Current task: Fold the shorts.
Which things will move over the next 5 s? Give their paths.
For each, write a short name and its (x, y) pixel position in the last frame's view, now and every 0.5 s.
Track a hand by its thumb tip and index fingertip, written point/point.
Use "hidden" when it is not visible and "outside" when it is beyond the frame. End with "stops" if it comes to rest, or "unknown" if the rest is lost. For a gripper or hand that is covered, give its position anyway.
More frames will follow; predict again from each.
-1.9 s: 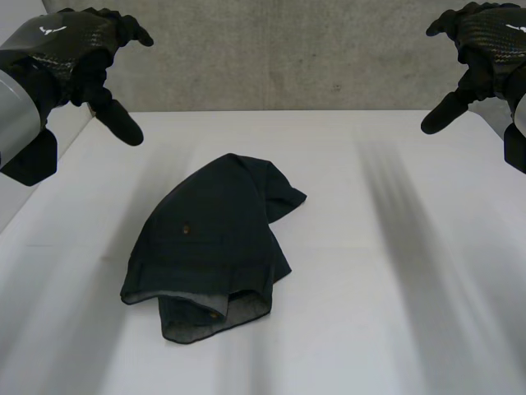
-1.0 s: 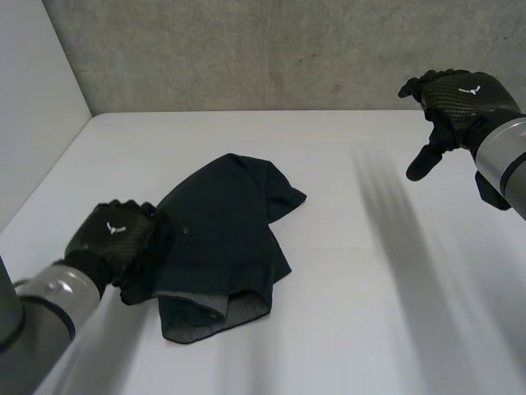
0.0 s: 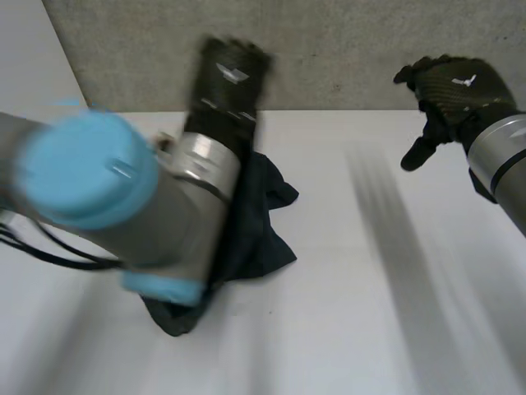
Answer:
dark green shorts: (222, 216) (253, 240) (256, 246) (291, 212) (302, 217) (302, 220) (304, 214) (296, 196) (289, 216) (285, 214) (281, 203)
left robot hand: (247, 111)/(268, 70) (281, 184)/(333, 91) (197, 224)/(220, 138) (176, 240)/(186, 156) (181, 248)/(192, 167) (208, 259)/(221, 210) (228, 250)/(237, 224) (218, 190)/(230, 164) (205, 253)/(216, 222) (186, 268)/(188, 226) (179, 207)/(184, 172)
right robot hand: (406, 166)/(395, 81) (412, 177)/(397, 96) (365, 237)/(361, 175) (375, 172)/(368, 143) (386, 194)/(369, 139) (349, 292)/(330, 234) (347, 289)/(332, 258) (368, 222)/(355, 192) (368, 243)/(353, 215) (369, 236)/(354, 208) (368, 188)/(352, 161)

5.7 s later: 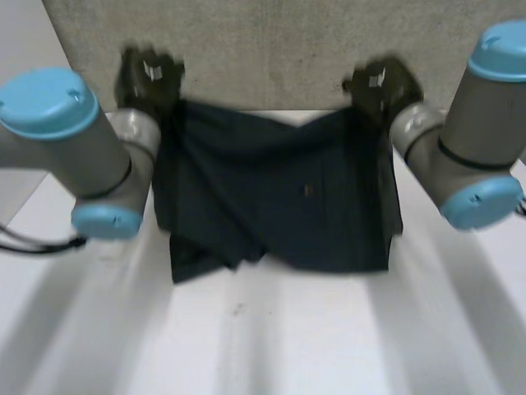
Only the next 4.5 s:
dark green shorts: (276, 188) (267, 67) (275, 208) (272, 217) (272, 217) (272, 218) (272, 218) (274, 220) (286, 223) (298, 227)
left robot hand: (170, 122)/(180, 98) (134, 66)/(145, 52) (174, 285)/(188, 251) (164, 294)/(182, 232) (167, 301)/(184, 262) (166, 302)/(181, 268) (165, 304)/(179, 275) (167, 294)/(180, 269) (181, 240)/(192, 216) (195, 185)/(204, 163)
right robot hand: (366, 122)/(349, 95) (387, 51)/(372, 46) (374, 256)/(354, 224) (390, 272)/(369, 211) (379, 297)/(360, 242) (375, 293)/(358, 248) (371, 288)/(355, 254) (371, 278)/(356, 251) (385, 242)/(371, 216) (399, 206)/(386, 181)

